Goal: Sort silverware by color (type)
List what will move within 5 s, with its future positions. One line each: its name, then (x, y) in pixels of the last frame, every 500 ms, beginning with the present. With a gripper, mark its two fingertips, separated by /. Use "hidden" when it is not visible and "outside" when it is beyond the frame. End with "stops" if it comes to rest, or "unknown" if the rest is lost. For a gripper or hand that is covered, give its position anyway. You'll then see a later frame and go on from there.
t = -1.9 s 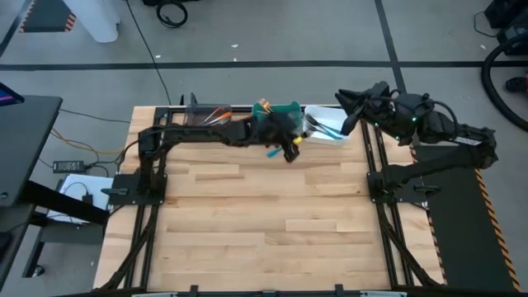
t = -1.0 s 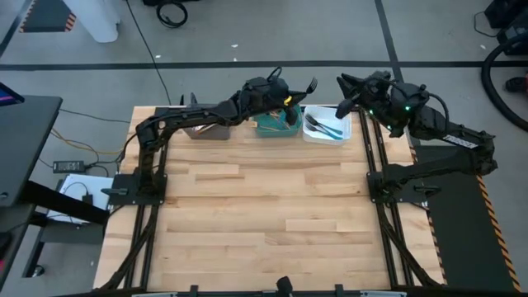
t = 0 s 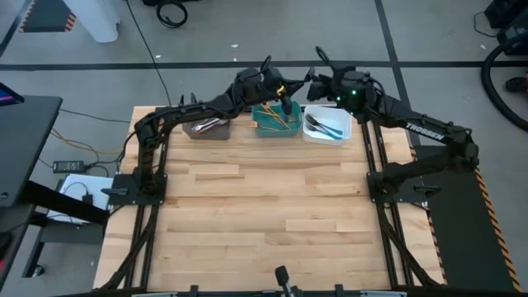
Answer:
fork with blue handle: (301, 85) (299, 81) (299, 81) (299, 83) (318, 91) (331, 115) (328, 123) (324, 126) stops
robot's left gripper: (302, 83)/(303, 84) (300, 79)/(301, 79) (301, 80)/(301, 81) (300, 79)/(301, 81) (286, 72)/(288, 75) (264, 82)/(266, 86) (249, 101)/(252, 104) (242, 96)/(245, 99) (224, 81)/(227, 84) (190, 79)/(195, 82) (175, 96)/(179, 99)
robot's right gripper: (314, 76)/(320, 75) (310, 66)/(314, 66) (303, 69)/(306, 68) (305, 70)/(305, 70) (326, 69)/(326, 69) (327, 93)/(327, 93) (324, 106)/(325, 106) (324, 110)/(327, 106) (324, 99)/(327, 96) (335, 103)/(338, 100) (330, 113)/(332, 111)

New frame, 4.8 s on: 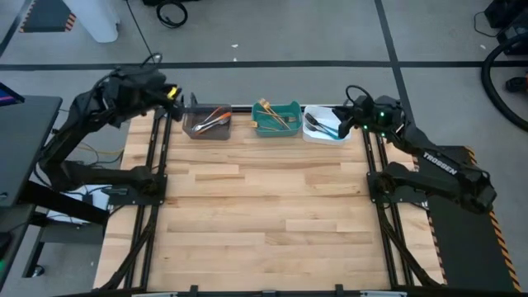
robot's left gripper: (176, 84)/(181, 87) (180, 115)/(183, 118) (192, 134)/(195, 138) (197, 143)/(200, 146) (200, 148)/(202, 151) (200, 149)/(202, 151) (201, 147)/(203, 149) (200, 145)/(202, 148) (197, 141)/(199, 143) stops
robot's right gripper: (332, 109)/(335, 107) (326, 121)/(327, 119) (322, 136)/(324, 134) (321, 144)/(323, 143) (322, 148)/(323, 146) (323, 153)/(324, 150) (323, 152)/(325, 150) (323, 150)/(325, 148) (328, 139)/(329, 137) (335, 135)/(336, 132) (340, 132)/(341, 129)

